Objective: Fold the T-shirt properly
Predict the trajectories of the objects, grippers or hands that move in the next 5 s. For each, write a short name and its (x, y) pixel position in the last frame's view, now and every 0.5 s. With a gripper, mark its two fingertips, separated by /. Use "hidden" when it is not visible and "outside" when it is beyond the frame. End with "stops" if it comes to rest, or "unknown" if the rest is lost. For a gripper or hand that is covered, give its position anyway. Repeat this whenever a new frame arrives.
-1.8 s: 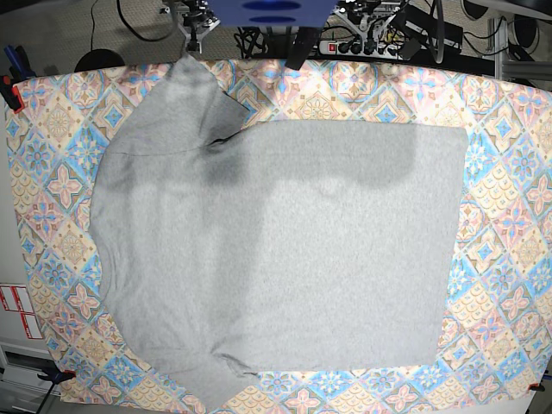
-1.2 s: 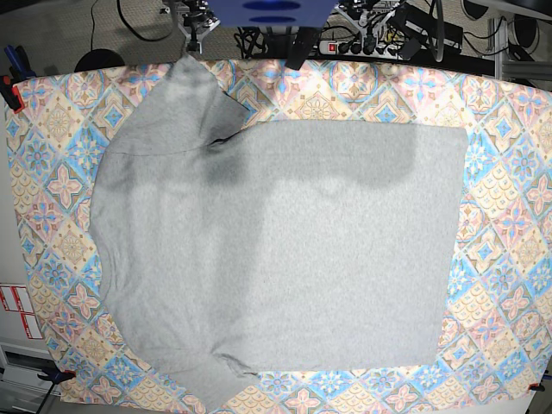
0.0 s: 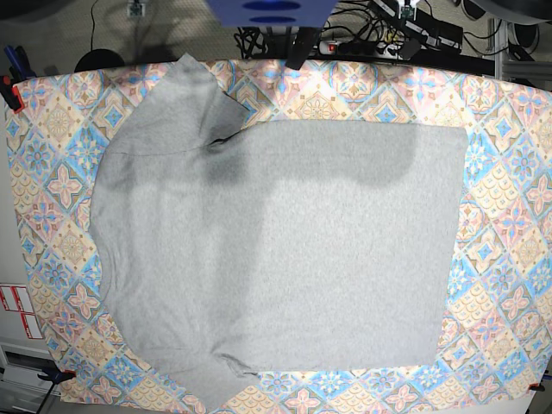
grey T-shirt: (263, 239) (263, 239) (263, 239) (263, 239) (263, 239) (262, 239) (261, 238) (261, 238) (261, 238) (258, 222) (251, 200)
robot's left gripper: outside (402, 10)/(401, 10) (424, 80)/(410, 79) (450, 122)/(441, 128) (446, 126)/(438, 139) (433, 142)/(432, 145) (422, 134)/(421, 135) (422, 133)/(421, 134) (422, 133)/(421, 134) (422, 126)/(421, 127) (429, 87)/(428, 88)
robot's right gripper: outside (84, 5)/(84, 5) (82, 69)/(82, 69) (114, 96)/(113, 96) (127, 98)/(120, 98) (124, 101)/(118, 101) (122, 133)/(109, 127) (137, 113)/(126, 105) (154, 119)/(143, 112) (175, 118)/(174, 118) (131, 71)/(130, 70)

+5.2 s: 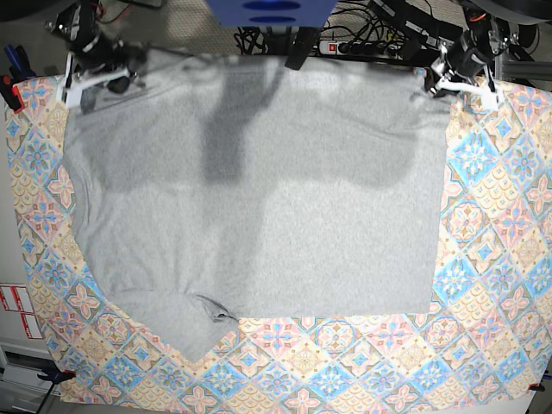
grey T-shirt: (248, 191) (249, 211) (250, 231) (250, 231) (250, 231) (250, 231) (250, 231) (250, 230) (249, 217) (247, 186) (247, 178)
robot's left gripper: (427, 90)/(427, 91) (435, 171)/(434, 172) (436, 209)/(435, 210) (443, 172)/(433, 186) (428, 145)/(420, 160) (419, 159)/(415, 172) (407, 167)/(407, 168) (407, 166)/(407, 167) (412, 144)/(411, 145) (416, 104)/(415, 105) (420, 94)/(420, 94)
robot's right gripper: (130, 77)/(130, 77) (125, 179)/(124, 179) (139, 199)/(138, 197) (121, 179)/(112, 169) (118, 158)/(108, 149) (119, 156)/(109, 147) (113, 130)/(106, 120) (120, 161)/(114, 150) (112, 133)/(111, 132) (105, 96)/(105, 95) (106, 84)/(104, 81)

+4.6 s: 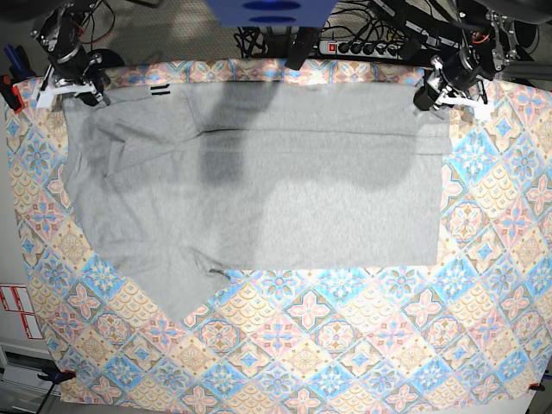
grey T-shirt: (247, 179) (247, 177) (247, 175) (247, 173) (247, 173) (247, 173) (247, 173) (247, 173) (245, 173) (241, 167) (239, 164)
robot's left gripper: (417, 99)/(417, 100) (420, 93)/(419, 95) (437, 83)/(432, 92) (470, 107)/(463, 116) (486, 179)/(478, 187) (454, 225)/(445, 234) (432, 231)/(422, 239) (404, 231)/(403, 232) (405, 216)/(403, 216) (421, 189)/(420, 189) (424, 182)/(423, 182)
robot's right gripper: (105, 92)/(104, 91) (107, 86)/(103, 81) (82, 72)/(78, 65) (63, 117)/(57, 110) (102, 158)/(93, 153) (129, 185)/(119, 181) (128, 183)/(118, 180) (128, 183)/(118, 179) (127, 189)/(117, 186) (114, 212)/(100, 206) (104, 242)/(90, 236)

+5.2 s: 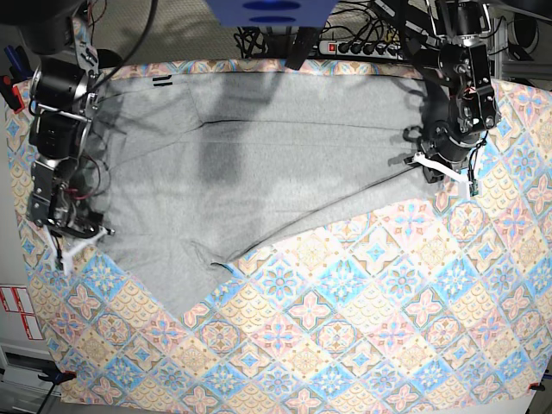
grey T-shirt: (239, 164) (239, 163) (239, 163) (238, 163) (238, 162) (240, 154) (242, 142) (246, 132) (247, 128) stops
robot's left gripper: (427, 177)/(425, 177) (423, 174)/(421, 175) (422, 175)/(421, 175) (422, 174)/(421, 175) (423, 175)/(421, 175) (432, 171)/(431, 171) (448, 168)/(446, 169) (464, 160)/(463, 161) (460, 139)/(458, 139) (462, 135)/(448, 141) (465, 141)/(453, 150)
robot's right gripper: (102, 231)/(88, 227) (115, 230)/(101, 227) (96, 235)/(82, 231) (101, 220)/(86, 216) (103, 216)/(102, 216) (78, 208)/(77, 208) (80, 175)/(79, 175) (63, 164)/(62, 164) (68, 155)/(63, 154) (55, 188)/(49, 187) (131, 202)/(115, 205)

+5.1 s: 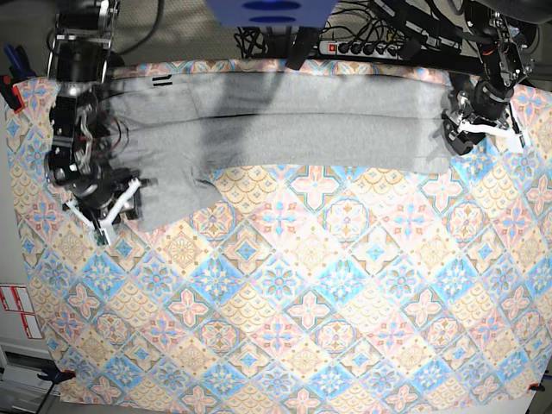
robot's left gripper: (464, 142)/(452, 151) (463, 143)/(451, 152) (463, 144)/(451, 153) (463, 144)/(451, 152) (463, 143)/(451, 152) (463, 144)/(451, 153) (463, 144)/(451, 153) (462, 148)/(451, 157) (463, 146)/(451, 155) (463, 146)/(451, 155) (457, 137)/(443, 144)
robot's right gripper: (136, 206)/(121, 209) (144, 214)/(130, 216) (146, 202)/(132, 204) (145, 185)/(144, 185) (155, 157)/(154, 158) (141, 124)/(140, 125) (152, 96)/(151, 96) (151, 81)/(150, 81) (135, 111)/(126, 110) (158, 133)/(149, 133) (177, 134)/(169, 134)

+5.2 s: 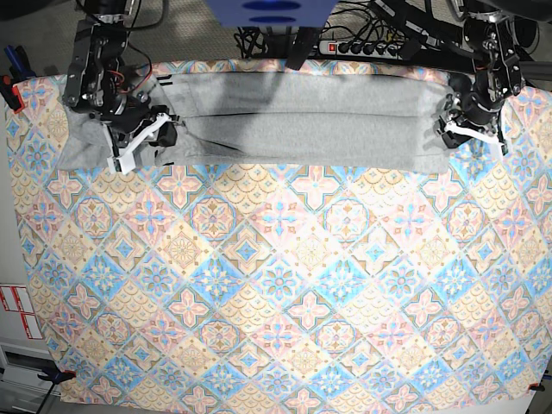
grey T-shirt: (254, 120) (254, 120) (254, 120) (260, 122) (264, 125) (265, 128) (262, 130) (258, 130) stops
robot's left gripper: (457, 135)/(443, 142) (438, 135)/(422, 140) (426, 132)/(411, 136) (417, 136)/(414, 136) (482, 181)/(479, 182) (420, 157)/(417, 158) (355, 153)/(351, 153) (336, 159)/(333, 160) (333, 171)/(320, 169) (372, 155)/(360, 152) (396, 161)/(383, 159)
robot's right gripper: (177, 132)/(168, 132) (177, 134)/(168, 134) (177, 135)/(169, 134) (177, 134)/(169, 134) (190, 136)/(182, 137) (189, 143)/(181, 144) (161, 151)/(153, 151) (156, 151)/(147, 151) (156, 152)/(148, 151) (159, 138)/(150, 137) (134, 132)/(121, 131)

